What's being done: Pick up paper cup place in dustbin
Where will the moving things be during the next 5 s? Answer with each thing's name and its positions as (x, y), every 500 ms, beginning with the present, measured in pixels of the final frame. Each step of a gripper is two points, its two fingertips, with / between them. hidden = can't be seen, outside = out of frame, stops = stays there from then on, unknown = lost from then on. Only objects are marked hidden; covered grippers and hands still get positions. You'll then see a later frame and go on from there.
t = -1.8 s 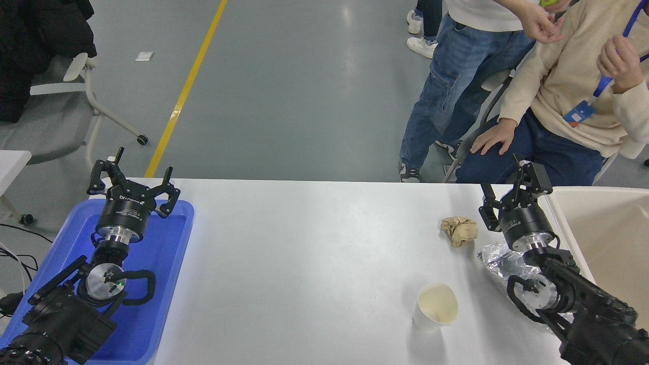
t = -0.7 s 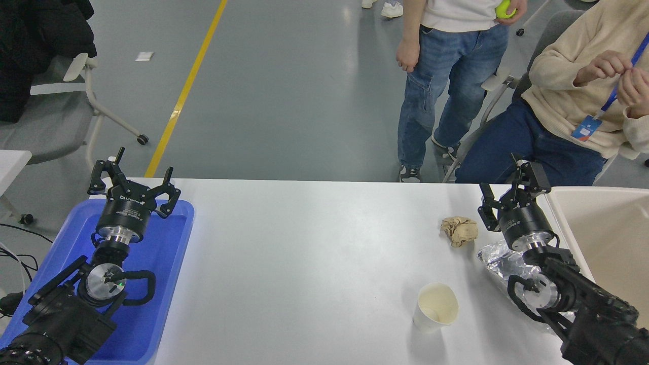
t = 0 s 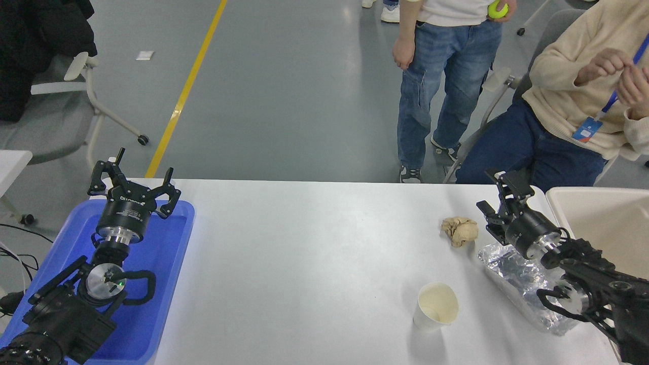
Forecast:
robot's right gripper: (486, 169)/(478, 200) (491, 190)/(511, 212) (509, 176)/(548, 182) (504, 168)/(554, 168) (477, 139)/(530, 133) (471, 152)/(523, 143) (466, 207)/(508, 201) (474, 260)/(522, 254) (461, 282)/(507, 279) (447, 284)/(491, 285) (449, 299)/(490, 299)

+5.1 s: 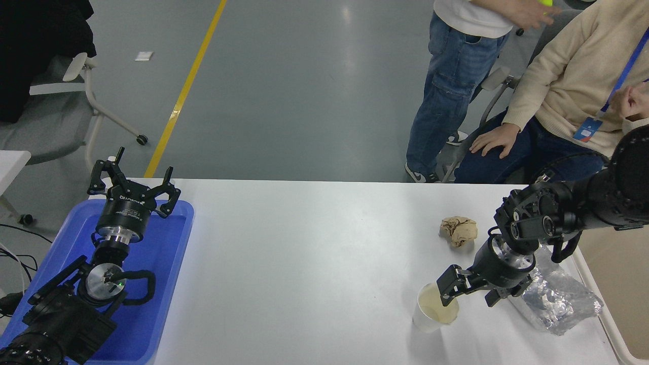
white paper cup: (435, 308) (435, 307) (440, 304) (461, 287) (498, 220) (523, 166) (606, 161) hidden hidden hidden hidden
robot's right gripper: (448, 303)/(489, 303) (460, 313)/(460, 313) (455, 312)/(455, 312) (478, 301)/(478, 301) (524, 233)/(524, 233) (547, 166)/(547, 166) (633, 158)/(633, 158) outside outside outside outside

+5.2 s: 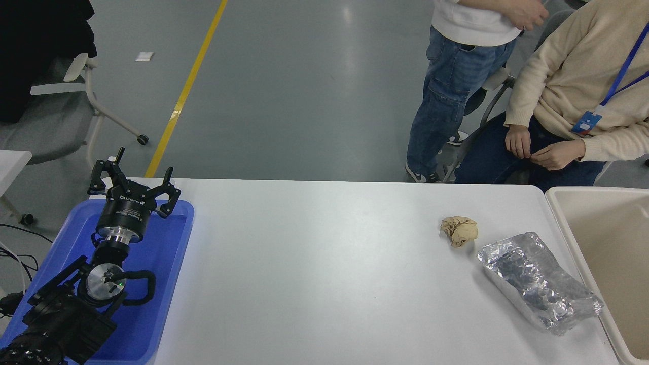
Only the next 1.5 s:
robot's right gripper: outside outside (640, 229)/outside (588, 219)/(648, 230)

